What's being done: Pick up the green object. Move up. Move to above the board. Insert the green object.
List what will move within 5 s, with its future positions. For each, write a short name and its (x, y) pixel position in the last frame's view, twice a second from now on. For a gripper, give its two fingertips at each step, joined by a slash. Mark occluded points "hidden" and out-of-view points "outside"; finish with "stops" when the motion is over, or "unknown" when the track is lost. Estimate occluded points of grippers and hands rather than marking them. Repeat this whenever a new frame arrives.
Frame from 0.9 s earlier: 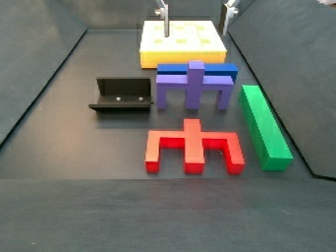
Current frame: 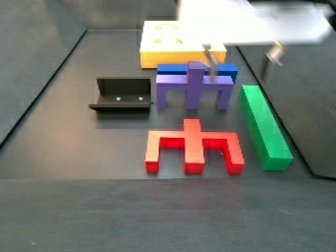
long green block: (264, 127) (264, 127) (264, 127) (264, 127) (263, 126) (261, 125) (259, 122) (269, 105) (283, 84) (300, 47) hidden
gripper: (215, 82)/(263, 81) (247, 104)/(293, 106) (244, 114)/(288, 115) (235, 121)/(278, 122) (237, 122)/(280, 123) (247, 121)/(266, 121) (245, 118)/(264, 119) (248, 118)/(267, 118) (254, 103)/(274, 103) (280, 42)/(306, 42) outside

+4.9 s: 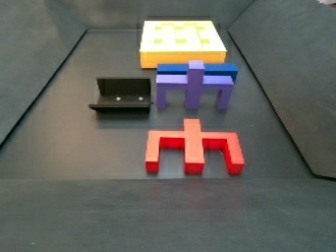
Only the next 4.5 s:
long green block: hidden hidden hidden hidden hidden hidden (209, 1) (206, 8) (200, 20) (197, 29)
gripper: outside outside outside outside outside outside outside (198, 7)/(211, 8) (191, 18)/(203, 19) (188, 28)/(200, 28)

